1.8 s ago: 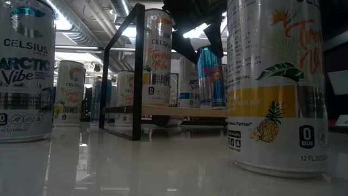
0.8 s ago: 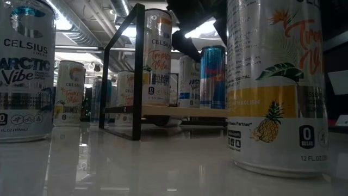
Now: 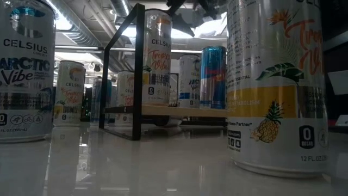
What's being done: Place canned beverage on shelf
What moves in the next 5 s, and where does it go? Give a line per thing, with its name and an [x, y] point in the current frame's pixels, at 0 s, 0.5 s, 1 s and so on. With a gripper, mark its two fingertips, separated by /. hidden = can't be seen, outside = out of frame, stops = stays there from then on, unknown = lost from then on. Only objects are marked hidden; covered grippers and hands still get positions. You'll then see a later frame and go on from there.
robot's left gripper: [195, 37]/[215, 21] [175, 42]/[191, 32] [160, 64]/[174, 58] [163, 91]/[178, 86] [163, 106]/[179, 101] [163, 108]/[179, 104] [158, 109]/[174, 106] [157, 110]/[173, 106] [154, 115]/[171, 112] [151, 115]/[168, 112] [150, 113]/[166, 114]

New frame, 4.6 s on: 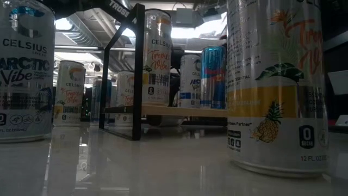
robot's left gripper: [151, 115]/[168, 113] [151, 113]/[167, 114] [151, 116]/[166, 116] [153, 116]/[166, 117] [156, 117]/[166, 117] [154, 118]/[167, 117] [154, 118]/[167, 118] [155, 117]/[168, 117] [154, 116]/[167, 117] [153, 117]/[167, 118] [154, 121]/[167, 122]

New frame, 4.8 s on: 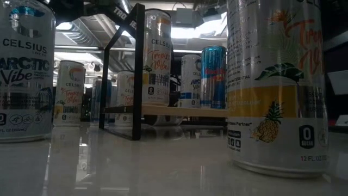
white Celsius Tropical Vibe can: [163, 117] hidden hidden hidden hidden [191, 44] [198, 36] [210, 23] [221, 10] stops
robot's left gripper: [153, 120]/[167, 122] [154, 121]/[165, 122] [157, 115]/[168, 113] [158, 96]/[169, 93] [166, 70]/[175, 63] [177, 55]/[187, 44] [189, 39]/[198, 24] [202, 22]/[211, 4] [212, 7]/outside [214, 2]/outside [215, 6]/outside
robot's right gripper: [283, 33]/[256, 43] [283, 33]/[256, 43] [278, 29]/[253, 39] [275, 29]/[251, 38] [253, 28]/[240, 32] [244, 27]/[234, 22] [233, 37]/[227, 27] [226, 23]/[223, 9] [226, 20]/[222, 5] [226, 20]/[219, 5] [223, 22]/[218, 7]

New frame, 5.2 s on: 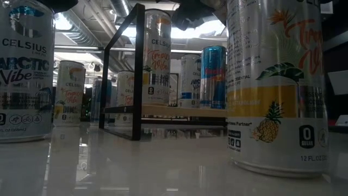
white Celsius Tropical Vibe can: [223, 8] [223, 8] [222, 9] [221, 10] [221, 10] [222, 9] [228, 5] [233, 1] hidden hidden hidden
robot's left gripper: [215, 7]/outside [213, 10]/outside [213, 14]/outside [213, 16]/outside [212, 23]/outside [202, 21]/outside [192, 5]/outside outside outside outside outside
robot's right gripper: [223, 22]/[218, 8] [221, 23]/[218, 13] [221, 24]/[218, 14] [221, 23]/[218, 16] [224, 28]/[219, 23] [223, 24]/[219, 24] [217, 6]/[218, 12] outside outside outside outside/[217, 11]

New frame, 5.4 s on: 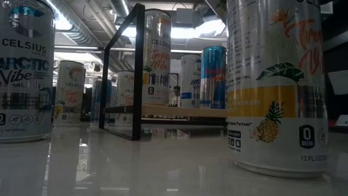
white Celsius Tropical Vibe can: [228, 2] [226, 2] [225, 3] [224, 3] [222, 4] [219, 6] [209, 7] [194, 8] [185, 13] [185, 27] [183, 42]
robot's left gripper: outside outside outside [209, 5]/outside [210, 3]/outside [209, 4]/outside outside outside [172, 3]/outside [171, 21]/[186, 5] [171, 35]/[187, 23]
robot's right gripper: outside/[218, 13] [220, 2]/[218, 15] [222, 2]/[218, 15] [223, 7]/[220, 20] [223, 7]/[219, 20] [223, 4]/[219, 21] outside/[232, 10] outside/[233, 12] [238, 10]/[235, 23] [239, 14]/[237, 26] [241, 18]/[238, 30]

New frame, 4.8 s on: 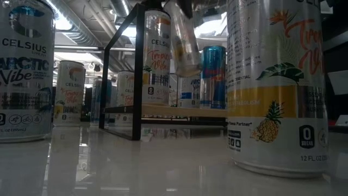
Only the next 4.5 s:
white Celsius Tropical Vibe can: [183, 38] [184, 48] [184, 59] [184, 63] stops
robot's left gripper: [171, 31]/[187, 18] [173, 40]/[189, 30] [173, 51]/[190, 42] [173, 52]/[190, 45] [174, 54]/[192, 46] [174, 55]/[195, 45] [176, 55]/[198, 45] [175, 55]/[198, 45] [175, 55]/[198, 45] [173, 56]/[201, 44]

